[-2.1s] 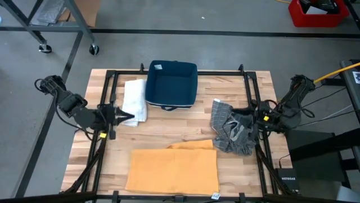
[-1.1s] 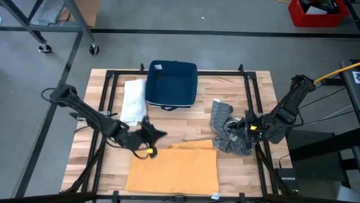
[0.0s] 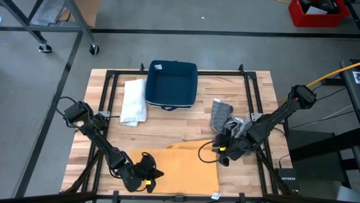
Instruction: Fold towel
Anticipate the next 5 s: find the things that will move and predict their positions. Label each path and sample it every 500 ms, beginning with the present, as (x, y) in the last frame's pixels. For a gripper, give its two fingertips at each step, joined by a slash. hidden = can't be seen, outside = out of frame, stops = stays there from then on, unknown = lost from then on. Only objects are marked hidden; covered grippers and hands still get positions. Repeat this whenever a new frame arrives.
orange towel: (174, 169) (174, 169) (173, 169) (171, 169) (170, 169) (171, 169) (172, 167) (177, 156) (172, 147) stops
white folded towel: (134, 102) (134, 102) (134, 102) (134, 102) (134, 102) (134, 102) (134, 102) (134, 102) (134, 96) stops
robot's left gripper: (163, 175)/(163, 175) (155, 165)/(155, 165) (157, 151)/(157, 151) (162, 137)/(162, 137) (165, 153)/(165, 153) (151, 172)/(151, 172) (155, 164)/(155, 164) (155, 142)/(155, 142) (157, 127)/(157, 127) (168, 150)/(168, 151) (168, 160)/(168, 166)
robot's right gripper: (212, 151)/(213, 146) (211, 155)/(212, 151) (210, 164)/(210, 160) (206, 169)/(206, 165) (201, 162)/(201, 158) (199, 153)/(200, 150) (203, 156)/(204, 153) (204, 156)/(205, 153) (203, 155)/(204, 151) (205, 153)/(204, 148) (210, 156)/(208, 152)

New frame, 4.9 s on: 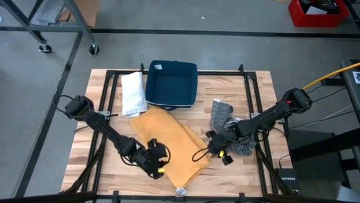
robot's left gripper: (167, 157)/(169, 162) (171, 171)/(169, 177) (171, 172)/(169, 178) (170, 175)/(167, 180) (172, 171)/(169, 175) (175, 165)/(173, 171) (173, 168)/(172, 174) stops
robot's right gripper: (211, 157)/(209, 153) (210, 155)/(207, 152) (211, 155)/(207, 152) (210, 155)/(207, 152) (206, 152)/(203, 150) (207, 151)/(204, 149) (215, 148)/(211, 146) (209, 140)/(206, 138) (218, 143)/(214, 141) (216, 146)/(213, 144) (211, 151)/(210, 150)

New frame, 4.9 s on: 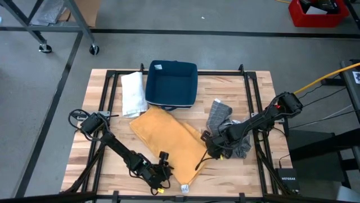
orange towel: (171, 144) (171, 149) (171, 151) (170, 151) (170, 151) (170, 151) (170, 151) (170, 151) (170, 151) (168, 151) (163, 151)
grey checked towel: (228, 131) (228, 136) (227, 139) stops
robot's left gripper: (173, 169)/(172, 174) (170, 177)/(170, 177) (170, 177)/(170, 177) (170, 177)/(170, 177) (170, 177)/(170, 177) (170, 176)/(170, 177) (170, 176)/(170, 177) (170, 176)/(170, 177) (170, 176)/(170, 177) (171, 177)/(171, 177) (168, 181)/(168, 181)
robot's right gripper: (211, 150)/(209, 148) (214, 158)/(214, 158) (210, 167)/(210, 167) (210, 164)/(208, 161) (214, 168)/(210, 164) (214, 169)/(209, 165) (212, 170)/(208, 167) (208, 170)/(205, 167) (208, 170)/(208, 170) (203, 170)/(203, 170) (197, 162)/(197, 162)

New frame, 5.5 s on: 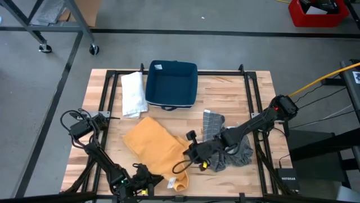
orange towel: (159, 151) (157, 150) (155, 150) (152, 150) stops
robot's left gripper: (164, 177)/(164, 177) (164, 174)/(164, 174) (164, 175)/(164, 175) (161, 179)/(161, 179) (160, 183)/(161, 184) (160, 184)/(161, 185) (157, 180)/(158, 181) (159, 181)/(159, 181) (166, 188)/(166, 188) (165, 189)/(165, 189) (150, 168)/(150, 168)
robot's right gripper: (184, 153)/(184, 153) (176, 144)/(176, 144) (170, 143)/(170, 143) (166, 138)/(166, 138) (161, 143)/(161, 143) (159, 147)/(159, 143) (152, 143)/(152, 137) (174, 150)/(172, 146) (169, 154)/(168, 150) stops

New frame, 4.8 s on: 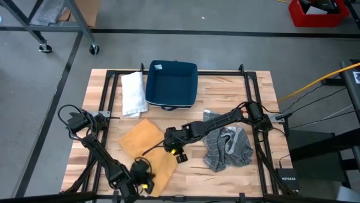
orange towel: (152, 155) (151, 149) (151, 149) (151, 149) (151, 149) (151, 148) (155, 148) (156, 152) (156, 152) (157, 150) (161, 147)
robot's left gripper: (155, 176)/(155, 176) (150, 164)/(150, 164) (154, 166)/(154, 166) (155, 169)/(155, 169) (156, 169)/(156, 169) (156, 169)/(156, 169) (156, 169)/(156, 169) (157, 173)/(157, 173) stops
robot's right gripper: (170, 153)/(168, 148) (172, 152)/(171, 147) (166, 150)/(165, 145) (165, 140)/(165, 136) (168, 143)/(167, 139) (167, 140)/(167, 137) (173, 145)/(172, 142) (174, 154)/(173, 151) (172, 152)/(172, 152) (175, 147)/(175, 147) (179, 139)/(179, 139)

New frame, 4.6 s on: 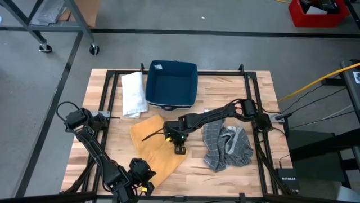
orange towel: (157, 150) (161, 147) (161, 145) (163, 141) (168, 139) (168, 139) (168, 139) (168, 139) (168, 140) (169, 147) (168, 158)
robot's left gripper: (156, 173)/(156, 173) (155, 172)/(155, 172) (155, 172)/(155, 172) (155, 172)/(155, 172) (156, 171)/(156, 171) (156, 156)/(156, 156) (158, 144)/(160, 146) (145, 131)/(148, 134) (138, 128)/(140, 129) (140, 148)/(140, 149) (143, 184)/(143, 184)
robot's right gripper: (175, 145)/(175, 145) (181, 138)/(181, 138) (178, 135)/(178, 135) (181, 129)/(181, 128) (185, 126)/(185, 125) (180, 127)/(181, 124) (186, 132)/(186, 130) (185, 120)/(185, 117) (185, 133)/(185, 131) (187, 138)/(187, 135) (186, 137)/(186, 134)

